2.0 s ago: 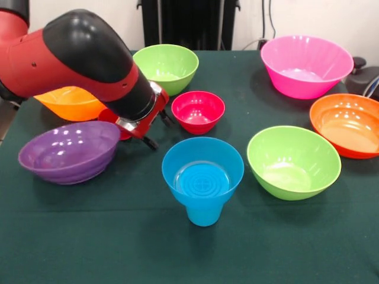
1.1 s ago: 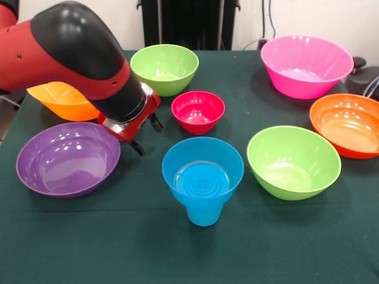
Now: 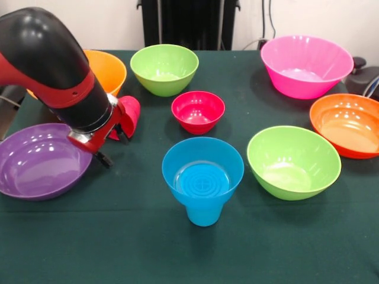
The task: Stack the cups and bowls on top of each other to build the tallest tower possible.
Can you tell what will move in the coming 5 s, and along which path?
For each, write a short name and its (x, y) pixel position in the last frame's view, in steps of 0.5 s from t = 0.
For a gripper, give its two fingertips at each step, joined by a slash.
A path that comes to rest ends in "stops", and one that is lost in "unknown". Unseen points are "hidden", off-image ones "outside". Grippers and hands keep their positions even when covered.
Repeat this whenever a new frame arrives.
red cup: (119, 118) (119, 118) (119, 118) (120, 117) (122, 117) (128, 117) (135, 119) (139, 120) stops
purple bowl: (41, 162) (34, 163) stops
robot gripper: (110, 166)/(127, 142) (105, 161)/(121, 137) (97, 149)/(113, 125) (95, 138)/(110, 115) (99, 134)/(114, 111) (113, 136)/(128, 113) (124, 138)/(137, 114) (130, 142)/(143, 117) (142, 143)/(155, 119) (149, 143)/(162, 118) (144, 139)/(157, 114)

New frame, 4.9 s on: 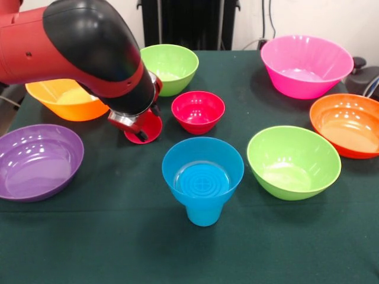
red cup: (142, 121) (142, 121) (142, 121) (142, 121) (142, 121) (141, 121) (141, 121) (138, 120) (137, 121) (134, 122) (129, 123)
robot gripper: (146, 140)/(158, 115) (137, 137)/(150, 112) (128, 132)/(142, 108) (125, 129)/(139, 106) (134, 124)/(146, 100) (138, 122)/(149, 98) (145, 127)/(156, 105) (146, 132)/(157, 109) (145, 134)/(156, 111) (143, 127)/(149, 113) (139, 122)/(144, 112)

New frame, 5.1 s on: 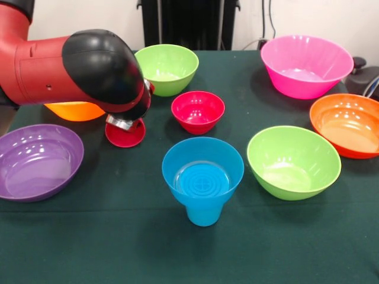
red cup: (128, 124) (131, 122) (124, 102) (93, 75) (55, 49) (43, 36) (43, 28) (51, 11) (32, 5) (5, 20) (15, 37)
robot gripper: (139, 121)/(143, 112) (139, 119)/(144, 110) (133, 97)/(139, 89) (106, 72)/(113, 63) (71, 47)/(81, 40) (59, 31)/(73, 28) (61, 21)/(78, 21) (70, 7)/(90, 7) outside outside (37, 43)/(61, 41)

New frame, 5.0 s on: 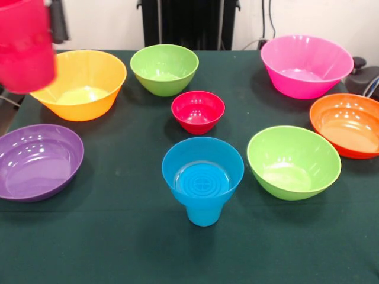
red cup: (15, 37) (72, 45) (89, 57) (117, 67) (148, 73) (172, 73) (194, 74) (200, 91) (197, 113) (197, 120) (195, 125)
robot gripper: (37, 43)/(61, 41) (100, 51)/(124, 51) (116, 61)/(139, 62) (142, 72)/(162, 74) (171, 78)/(190, 80) (194, 80)/(211, 82) (213, 81)/(229, 83) (217, 98)/(233, 101) (215, 121)/(230, 124) (215, 129)/(230, 132) (211, 134)/(226, 138)

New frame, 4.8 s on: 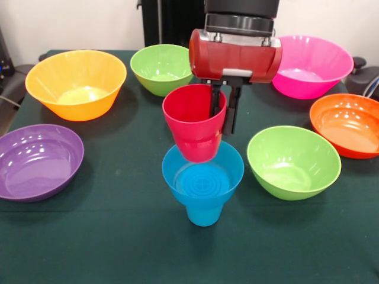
red cup: (195, 122) (195, 130) (192, 138) (194, 142) (195, 142) (195, 143) (195, 152) (196, 158) (198, 160) (198, 160) (196, 162)
robot gripper: (212, 131)/(227, 134) (210, 139)/(224, 143) (207, 147)/(220, 150) (209, 152)/(222, 156) (210, 152)/(223, 156) (209, 153)/(222, 157) (209, 162)/(222, 165) (210, 167)/(223, 171) (212, 169)/(225, 172) (212, 169)/(225, 172) (209, 171)/(223, 174)

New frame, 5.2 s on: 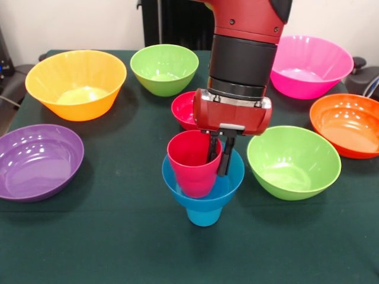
red cup: (195, 163) (189, 162) (192, 160) (205, 160) (208, 160) (202, 161) (201, 161) (201, 162) (201, 162) (203, 163) (211, 167)
robot gripper: (208, 172)/(221, 175) (203, 170)/(216, 174) (206, 169)/(219, 173) (218, 169)/(231, 172) (220, 169)/(233, 172) (215, 169)/(228, 173) (214, 170)/(227, 173) (214, 170)/(227, 173) (214, 170)/(227, 173) (212, 170)/(230, 174) (203, 170)/(240, 175)

